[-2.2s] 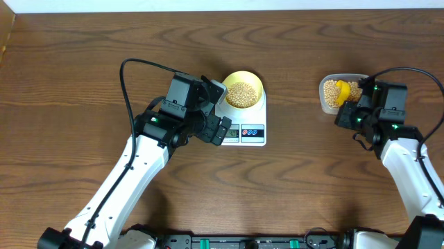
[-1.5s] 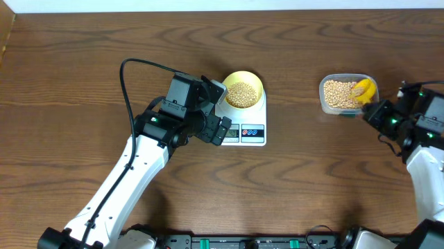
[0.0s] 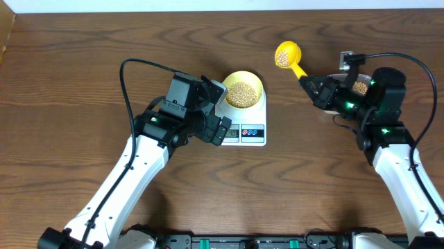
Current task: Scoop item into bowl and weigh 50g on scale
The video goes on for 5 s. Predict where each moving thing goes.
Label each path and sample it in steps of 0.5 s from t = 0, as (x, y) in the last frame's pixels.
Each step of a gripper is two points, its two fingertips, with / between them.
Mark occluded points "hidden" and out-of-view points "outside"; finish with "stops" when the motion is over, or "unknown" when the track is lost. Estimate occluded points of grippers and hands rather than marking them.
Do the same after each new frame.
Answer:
yellow measuring scoop: (292, 61) (275, 66) (259, 74) (258, 78) (257, 79) (256, 80) (255, 77) stops
robot's right gripper: (300, 79)/(300, 79) (283, 82)/(283, 82) (265, 93)/(265, 93) (269, 95)/(269, 95) (271, 96)/(271, 96) (267, 97)/(267, 97) (266, 94)/(266, 94) stops

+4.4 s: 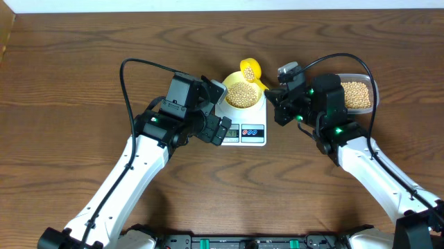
yellow measuring scoop: (255, 75) (252, 77) (252, 75) (253, 74) (251, 77) (250, 77) (252, 62) (289, 73) (327, 85) (356, 95) (348, 96)
robot's right gripper: (267, 92)/(267, 92) (265, 94)/(265, 94) (265, 93)/(265, 93) (266, 92)/(266, 92) (264, 94)/(264, 94) (263, 93)/(263, 93) (263, 80)/(263, 80) (327, 65)/(327, 65) (358, 95)/(358, 95) (354, 106)/(354, 106) (346, 106)/(346, 106)

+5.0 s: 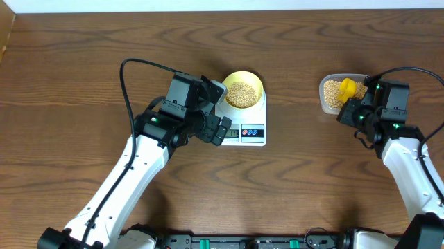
yellow measuring scoop: (348, 96) (341, 93) (347, 91) (347, 87) (346, 83) (335, 80) (306, 78) (277, 76) (258, 77) (255, 80) (255, 80)
robot's right gripper: (346, 106)/(346, 106) (340, 103)/(340, 103) (347, 101)/(347, 101) (345, 101)/(345, 101) (355, 97)/(355, 97) (336, 91)/(336, 91) (290, 89)/(290, 89) (273, 92)/(273, 92) (268, 95)/(268, 95) stops

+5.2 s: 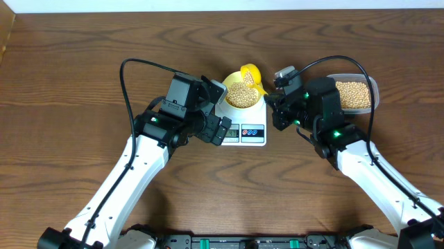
yellow measuring scoop: (255, 80) (253, 79) (253, 80) (253, 78) (253, 78) (254, 76) (255, 74) (254, 75) (253, 76) (252, 76) (271, 65)
robot's right gripper: (266, 97)/(266, 97) (265, 96)/(265, 96) (265, 97)/(265, 97) (265, 95)/(265, 95) (265, 96)/(265, 96) (264, 93)/(264, 93) (266, 92)/(266, 92) (266, 92)/(266, 92) (264, 96)/(264, 96) (264, 95)/(264, 95) (277, 83)/(277, 83)

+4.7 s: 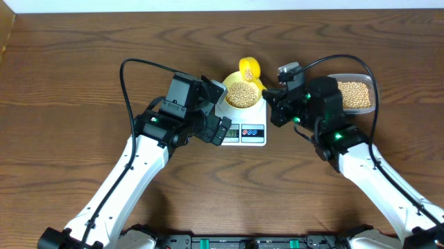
yellow measuring scoop: (253, 74) (282, 59) (302, 56) (353, 82) (358, 95) (360, 101) stops
robot's right gripper: (265, 92)/(265, 92) (289, 79)/(289, 79) (309, 76)/(309, 76) (357, 99)/(357, 99) (356, 109)/(356, 109) (346, 103)/(374, 118) (362, 107)/(394, 124) (367, 115)/(406, 129) (364, 132)/(406, 143) (361, 142)/(402, 153) (361, 142)/(402, 153)

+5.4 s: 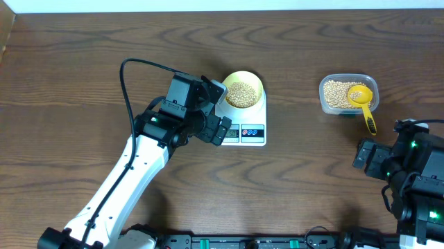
robot's right gripper: (361, 142)/(402, 153) (355, 147)/(396, 156) (349, 141)/(390, 145) (341, 139)/(380, 141) (338, 138)/(377, 138) stops

